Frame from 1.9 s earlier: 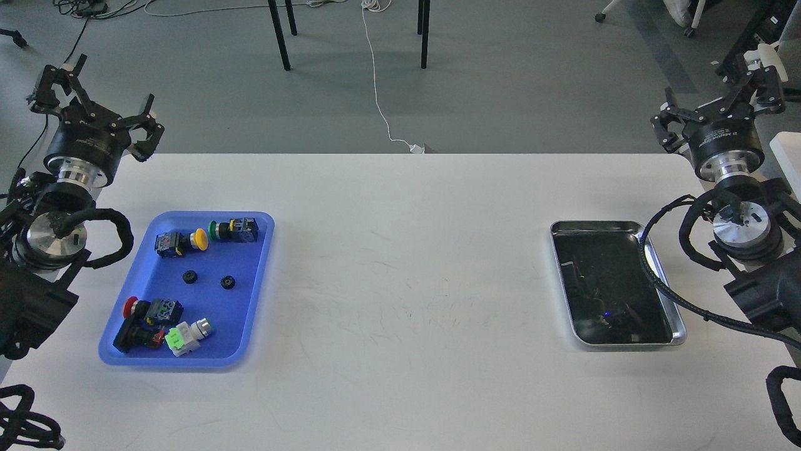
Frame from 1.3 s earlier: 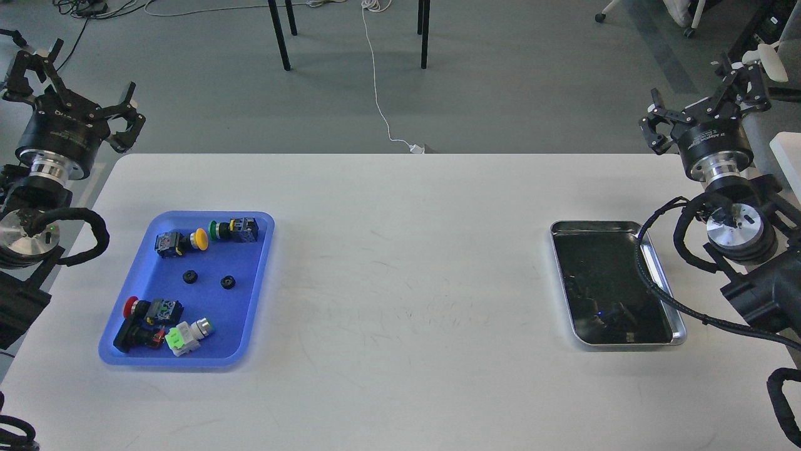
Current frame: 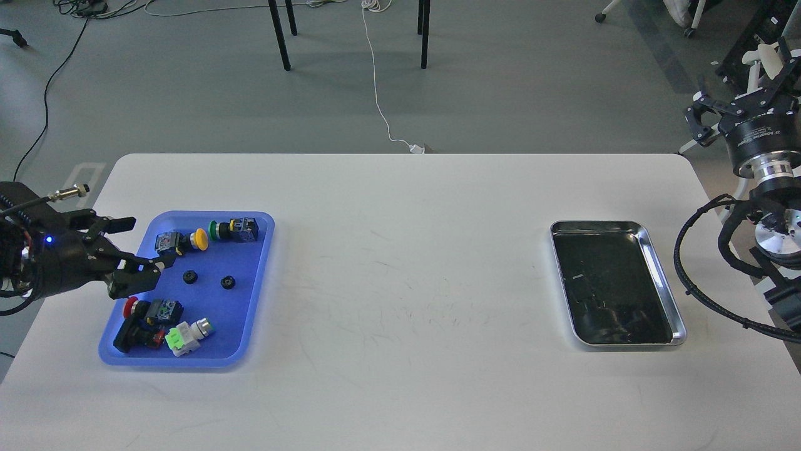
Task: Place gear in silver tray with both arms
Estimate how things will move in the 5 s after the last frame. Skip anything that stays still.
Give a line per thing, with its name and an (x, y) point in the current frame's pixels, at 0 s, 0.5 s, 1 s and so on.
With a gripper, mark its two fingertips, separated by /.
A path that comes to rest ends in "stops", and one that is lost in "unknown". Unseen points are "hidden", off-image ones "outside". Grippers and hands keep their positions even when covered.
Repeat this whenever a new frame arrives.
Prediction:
small black gear: (190, 277) (190, 277) (190, 277) (190, 277) (191, 276) (189, 254) (294, 183) (435, 235) (465, 281) (460, 294) (457, 300)
robot's left gripper: (173, 257)/(137, 227) (212, 273)/(190, 257) (201, 276)/(178, 264) (201, 274)/(182, 266) (198, 283)/(186, 278) (192, 263)/(185, 259) (276, 181)/(270, 176) (455, 230)/(449, 225) (478, 286)/(473, 279) (466, 322)/(445, 290) (510, 268)/(473, 235)
robot's right gripper: (779, 40)/(705, 74) (772, 46)/(700, 79) (770, 47)/(698, 79) (770, 43)/(698, 76) (773, 38)/(700, 71) (777, 31)/(703, 65) (782, 28)/(707, 63) outside/(739, 95) outside/(739, 113) outside/(737, 106) outside/(739, 88)

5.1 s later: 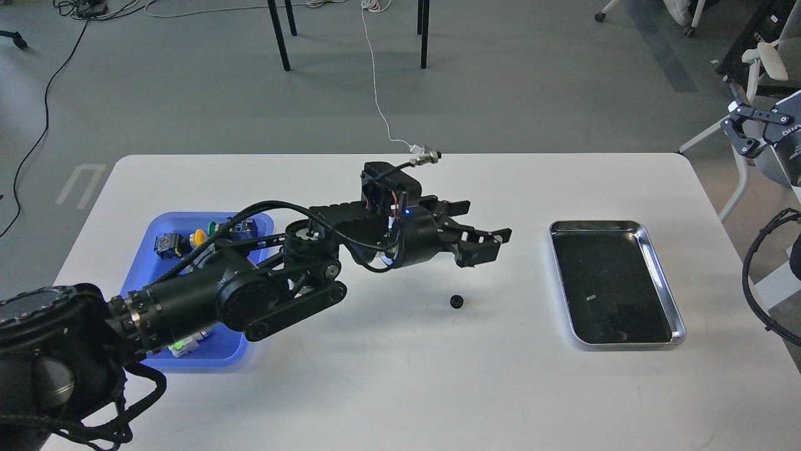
small black gear: (457, 301) (457, 301) (457, 301) (457, 301) hidden (457, 302) (458, 302) (475, 268) (585, 261) (625, 290) (627, 299)
robot's left gripper: (507, 229)/(467, 205) outside/(290, 40) outside/(158, 24) outside/(127, 14) outside/(128, 20) outside/(125, 19) outside/(121, 17) outside/(108, 14) outside/(99, 11) outside/(97, 11) outside/(92, 10)
robot's right gripper: outside/(737, 79) outside/(655, 13) (433, 70)/(463, 97) (417, 278)/(443, 244) (447, 317)/(461, 291) (454, 312)/(465, 292) (458, 307)/(463, 299) (465, 275)/(469, 269) (593, 246)/(598, 240) (639, 312)/(645, 304) (622, 317)/(639, 292)

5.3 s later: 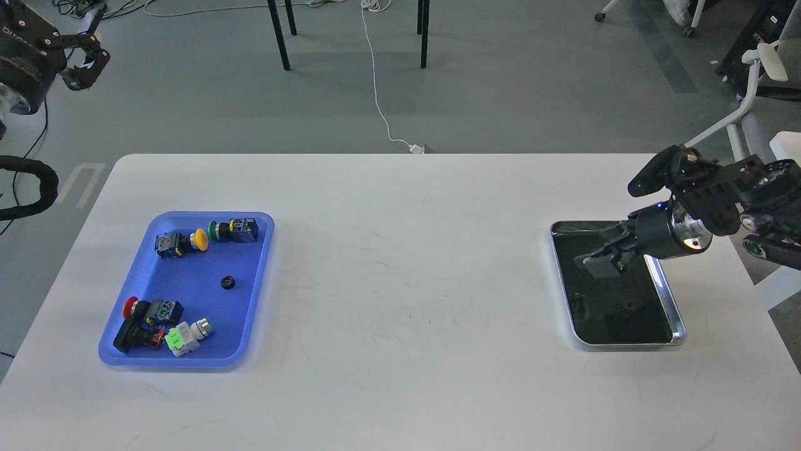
small black gear: (228, 282) (228, 282) (228, 282) (228, 282) (228, 282) (228, 282) (228, 282) (228, 282) (228, 282) (223, 275) (285, 245)
robot's left gripper: outside/(84, 9) outside/(124, 58) (265, 129)/(233, 138) (252, 241)/(220, 217) (252, 276)/(230, 259) (235, 279)/(215, 265) (245, 283)/(226, 269) (239, 281)/(221, 269) (238, 285)/(222, 275) (231, 284)/(223, 278) (254, 227)/(246, 221)
robot's right gripper: (563, 235)/(595, 208) (533, 19)/(560, 44) outside/(601, 28) (692, 58)/(637, 100) (699, 62)/(643, 105) (707, 62)/(651, 105) (706, 63)/(650, 106) (702, 60)/(646, 103) (703, 59)/(647, 103) (704, 59)/(647, 103) (712, 53)/(654, 97)

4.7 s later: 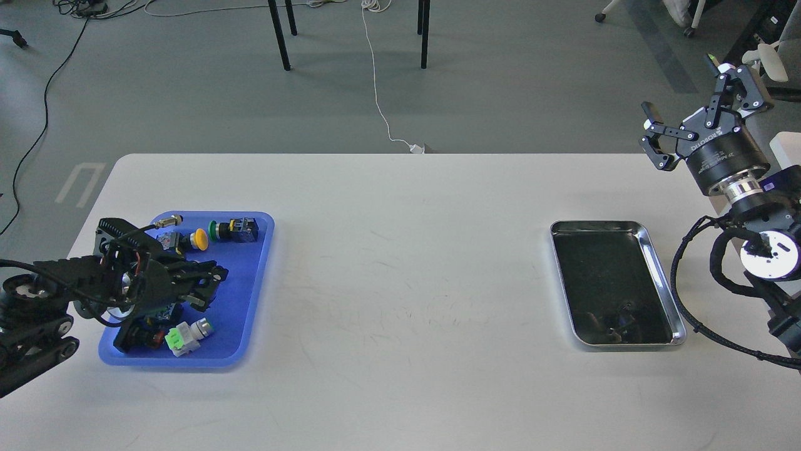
small black gear: (219, 271) (333, 226) (437, 263) (476, 297) (477, 308) (478, 309) (478, 309) (478, 309) (478, 309) hidden (478, 309)
robot's left gripper: (224, 272)/(216, 267) (325, 215)/(316, 209) (451, 270)/(443, 262) (488, 308)/(478, 297) (487, 311)/(462, 282) (466, 138)/(430, 145) outside/(226, 8) (114, 30)/(170, 81) (117, 68)/(169, 114) (115, 82)/(165, 127) (113, 93)/(163, 138)
robot's right gripper: (705, 57)/(648, 101) (723, 48)/(663, 95) (738, 108)/(687, 156) (747, 106)/(696, 154) (752, 90)/(699, 139) (785, 24)/(726, 83) outside/(619, 10) (437, 137)/(480, 136) (463, 279)/(493, 250) (471, 326)/(490, 305) (478, 317)/(494, 293)

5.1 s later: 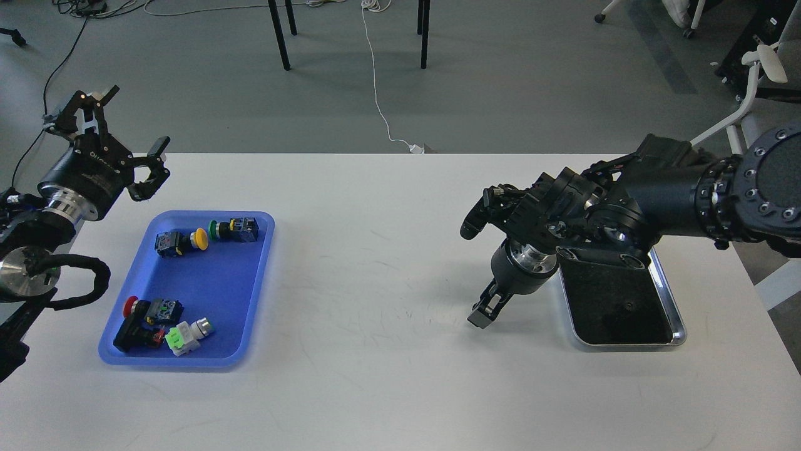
small black gear: (478, 309) (478, 309) (481, 299) (484, 286) (598, 244) (624, 268) (618, 277) stops
robot's left gripper: (112, 92)/(162, 137) (106, 98)/(155, 143) (102, 97)/(152, 142) (100, 95)/(150, 141) (97, 92)/(147, 138) (98, 93)/(148, 139) (103, 93)/(152, 140) (95, 84)/(147, 130) (70, 25)/(129, 75) (127, 6)/(185, 51) (158, 37)/(215, 75)
robot's right gripper: (477, 321)/(493, 298) (473, 318)/(485, 299) (479, 316)/(483, 309) (481, 291)/(485, 286) (591, 246)/(596, 241) (618, 267)/(625, 261) (611, 278)/(632, 259) (559, 211)/(595, 188) outside/(536, 22) outside outside

